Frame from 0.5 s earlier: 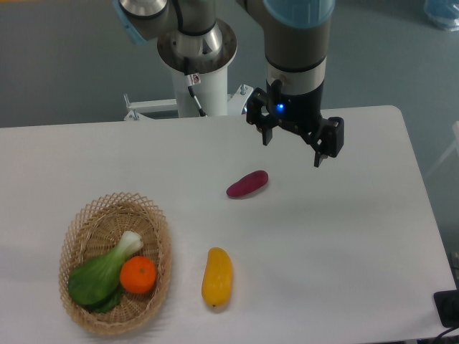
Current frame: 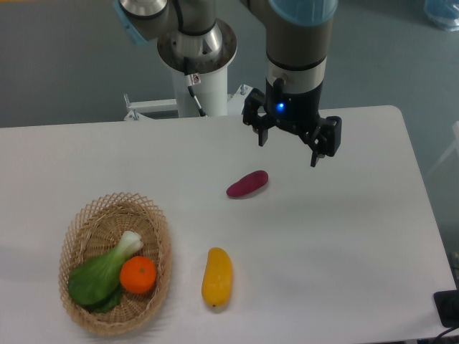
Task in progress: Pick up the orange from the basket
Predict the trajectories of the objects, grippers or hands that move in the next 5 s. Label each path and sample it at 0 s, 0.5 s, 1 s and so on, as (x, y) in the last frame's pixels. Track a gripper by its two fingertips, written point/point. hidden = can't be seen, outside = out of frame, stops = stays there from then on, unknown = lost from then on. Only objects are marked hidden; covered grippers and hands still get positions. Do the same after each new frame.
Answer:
orange: (138, 275) (138, 275) (138, 275) (138, 275) (138, 275) (138, 275) (138, 275) (137, 274) (144, 269) (167, 255) (212, 231)
gripper: (313, 161)/(266, 142) (282, 171)/(233, 159) (221, 222)/(178, 207) (164, 249)/(128, 226) (146, 275)/(123, 243) (139, 292)/(118, 259) (143, 290)/(121, 258) (145, 286)/(128, 261) (142, 281)/(131, 265) (145, 275)/(132, 259) (217, 237)/(201, 222)

